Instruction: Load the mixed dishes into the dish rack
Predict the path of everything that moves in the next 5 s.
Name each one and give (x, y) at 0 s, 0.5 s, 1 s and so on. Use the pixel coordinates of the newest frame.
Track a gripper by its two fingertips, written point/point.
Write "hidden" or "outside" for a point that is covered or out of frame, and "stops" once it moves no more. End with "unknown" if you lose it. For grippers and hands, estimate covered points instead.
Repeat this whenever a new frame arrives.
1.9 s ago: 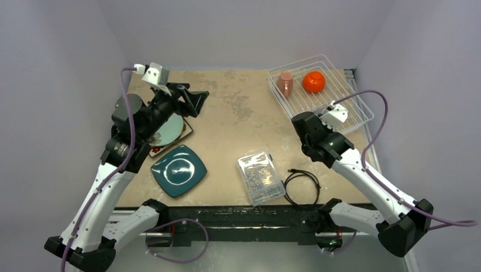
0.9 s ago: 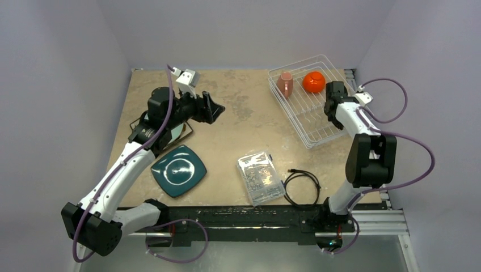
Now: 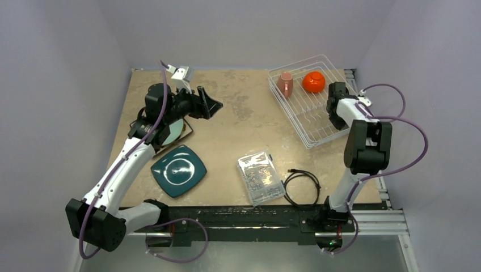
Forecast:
robot's left gripper: (210, 101)/(222, 104) (210, 101)/(222, 104) (202, 98)/(215, 100) (197, 99)/(210, 99) (186, 114)/(208, 113) (168, 149)/(190, 143) (171, 126)/(185, 131) (173, 121)/(184, 129) (176, 126)/(183, 131) (177, 130)/(178, 131) (176, 128)/(176, 128)
robot's right gripper: (341, 126)/(342, 127) (340, 118)/(346, 128) (314, 91)/(326, 100) (231, 144)/(244, 139) (238, 157)/(251, 154) (247, 152)/(261, 149) (252, 153)/(267, 150) stops

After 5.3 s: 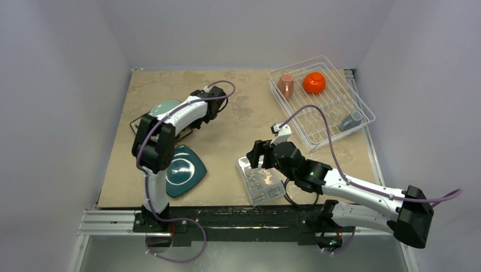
light green round plate: (166, 117) (171, 110) (187, 110) (205, 112) (216, 118) (221, 122) (223, 125) (226, 127) (228, 126) (222, 125) (232, 135)
robot's left gripper: (180, 124)/(180, 124) (183, 121)/(183, 121) (197, 123)/(197, 123) (212, 130)/(212, 130) (222, 137)/(222, 137) (226, 140)/(226, 140) (230, 143)/(230, 143) (233, 146)/(233, 146) (233, 145)/(233, 145) (219, 135)/(219, 135) (229, 140)/(229, 140)
robot's right gripper: (248, 154)/(263, 151) (239, 153)/(254, 151) (251, 139)/(266, 140) (266, 91)/(281, 97) (244, 85)/(258, 93) (224, 119)/(235, 125) (231, 126)/(232, 127) (234, 127)/(235, 128) (233, 121)/(244, 128) (264, 106)/(278, 107) (269, 114)/(282, 104)

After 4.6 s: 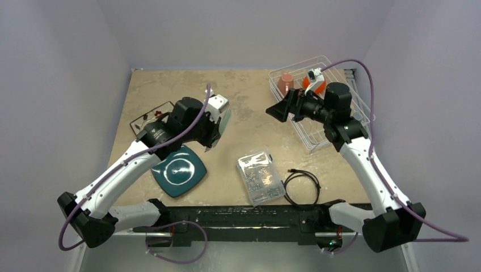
light green round plate: (220, 125) (236, 138) (244, 148) (245, 152) (245, 151) (234, 140) (226, 135) (223, 137) (226, 154) (227, 160) (229, 166)
robot's left gripper: (220, 135)/(220, 135) (232, 143)/(232, 143) (237, 152)/(237, 152) (238, 153)/(238, 153) (238, 152)/(238, 152) (233, 142)/(233, 142) (215, 125)/(215, 125) (220, 140)/(220, 140) (221, 159)/(221, 159) (224, 165)/(224, 165) (225, 166)/(225, 166)
robot's right gripper: (268, 110)/(281, 107) (268, 117)/(279, 106) (252, 139)/(252, 119) (251, 156)/(246, 135) (247, 140)/(254, 123) (250, 116)/(267, 110) (247, 119)/(266, 116) (246, 133)/(260, 115) (236, 151)/(234, 128) (240, 172)/(235, 154) (239, 169)/(238, 167)

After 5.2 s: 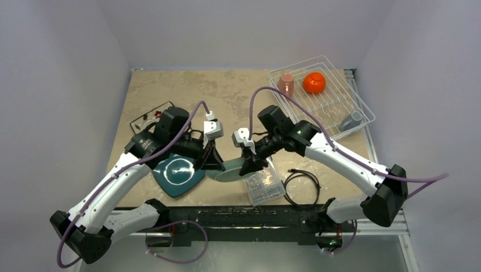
light green round plate: (229, 169) (241, 152) (270, 110) (322, 88) (337, 88) (337, 94) (334, 95) (331, 97) (332, 99) (332, 102) (331, 106)
robot's left gripper: (225, 167)/(225, 168) (180, 121)/(198, 133) (147, 117)/(170, 118) (157, 118)/(178, 121) (162, 119)/(181, 123) (165, 120)/(184, 125) stops
robot's right gripper: (240, 172)/(239, 170) (244, 159)/(245, 157) (277, 115)/(279, 114) (322, 96)/(324, 95) (337, 91)/(339, 91) (334, 94)/(335, 93) (331, 96)/(333, 95) (329, 97)/(331, 96) (328, 100)/(330, 99) (329, 102)/(331, 101) (329, 100)/(335, 97)

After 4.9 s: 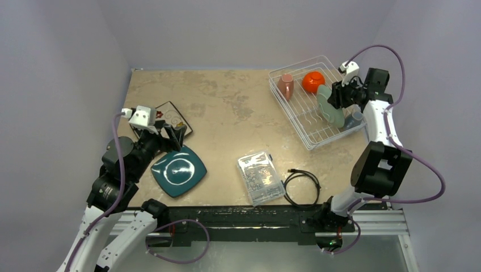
dark teal square plate: (179, 171) (179, 171) (179, 171) (179, 171) (179, 171) (179, 171) (179, 171) (177, 170) (177, 169) (185, 167) (193, 165)
robot's left gripper: (167, 121)/(186, 126) (170, 121)/(188, 125) (171, 121)/(190, 124) (164, 123)/(188, 124) (178, 155)/(200, 155) (195, 165)/(214, 170) (199, 165)/(214, 171) (193, 169)/(206, 173) (195, 170)/(196, 170) (194, 167)/(195, 167) (200, 159)/(200, 159)
robot's right gripper: (329, 100)/(335, 97) (334, 94)/(344, 91) (259, 108)/(276, 100) (220, 165)/(238, 151) (246, 158)/(265, 149) (278, 149)/(296, 143) (287, 151)/(304, 146) (286, 153)/(304, 148) (282, 154)/(300, 149) (282, 154)/(300, 149) (262, 158)/(281, 154)

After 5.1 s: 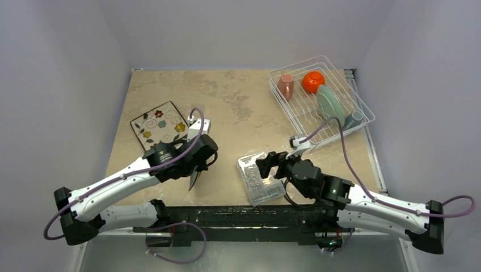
dark teal square plate: (195, 165) (205, 165) (208, 170) (208, 170) (207, 169) (208, 168) (235, 136) (272, 113) (306, 99) (312, 98) (316, 97)
robot's left gripper: (202, 159)/(202, 159) (203, 171)/(203, 171) (206, 177)/(206, 177) (206, 178)/(206, 178) (196, 164)/(207, 177) (125, 121)/(149, 124) (143, 97)/(170, 100) (171, 100)/(198, 109) (174, 103)/(200, 112) stops
robot's right gripper: (257, 161)/(276, 156) (234, 182)/(239, 156) (223, 172)/(214, 149) (217, 181)/(210, 165) (211, 171)/(210, 169) (215, 174)/(215, 173) (232, 138)/(233, 137) (293, 112)/(294, 112) (305, 104)/(307, 104) (310, 105)/(311, 104) (310, 102)/(311, 102)

